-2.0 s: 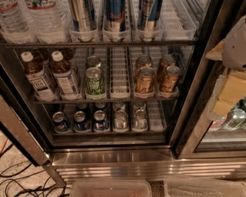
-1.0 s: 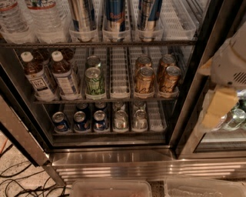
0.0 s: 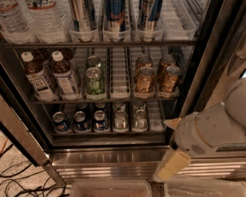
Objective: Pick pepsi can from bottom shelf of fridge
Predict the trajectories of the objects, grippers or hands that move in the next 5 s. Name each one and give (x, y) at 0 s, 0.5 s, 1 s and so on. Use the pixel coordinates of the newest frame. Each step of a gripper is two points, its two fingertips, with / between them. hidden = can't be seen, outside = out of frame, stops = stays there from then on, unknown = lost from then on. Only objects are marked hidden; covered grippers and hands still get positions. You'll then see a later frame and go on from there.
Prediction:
robot gripper: (164, 122)/(157, 179) (147, 127)/(139, 182) (142, 130)/(131, 183) (138, 133)/(124, 185) (135, 127)/(114, 176) (126, 115)/(102, 160) (126, 116)/(101, 161) (118, 127)/(90, 169) (107, 130)/(78, 169) (97, 129)/(67, 166) (89, 127)/(57, 161)

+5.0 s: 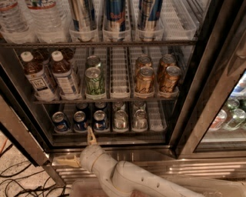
robot gripper: (89, 127)/(57, 161) (93, 126)/(56, 157) (96, 125)/(55, 153) (95, 118)/(54, 140) (93, 109)/(55, 129) (93, 109)/(55, 130) (93, 110)/(55, 130) (93, 111)/(56, 132) (93, 112)/(55, 133) (91, 109)/(54, 132) (87, 103)/(50, 130)

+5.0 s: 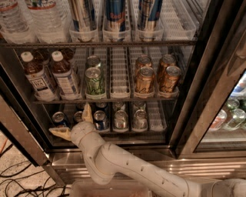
robot gripper: (87, 103)/(50, 130) (83, 108)/(45, 138) (79, 122)/(42, 155) (76, 128)/(41, 162) (75, 127)/(40, 157) (75, 129)/(40, 156) (75, 130)/(39, 155) (77, 129)/(40, 153) (78, 125)/(41, 150) (75, 124)/(38, 151) (73, 124)/(36, 152)

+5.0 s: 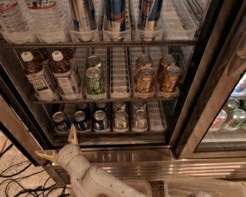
blue pepsi can: (61, 122) (61, 122) (61, 122) (61, 122) (61, 122) (61, 122) (60, 122) (59, 121) (58, 120) (56, 120) (51, 117)
robot gripper: (73, 124)/(36, 152) (68, 126)/(40, 146) (66, 127)/(41, 144) (66, 126)/(45, 140) (69, 123)/(49, 135) (70, 120)/(50, 132) (70, 119)/(50, 129) (68, 116)/(51, 125) (66, 115)/(48, 124) (64, 113)/(46, 123) (58, 109)/(42, 122)

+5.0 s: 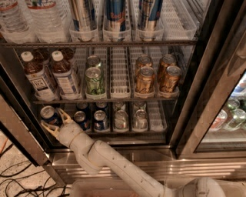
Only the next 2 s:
blue pepsi can: (51, 117) (52, 121) (58, 132) (66, 138) (74, 144)
robot gripper: (58, 109)/(42, 122) (58, 112)/(42, 128) (64, 123)/(50, 140) (71, 129)/(59, 148) (79, 134)/(68, 155)

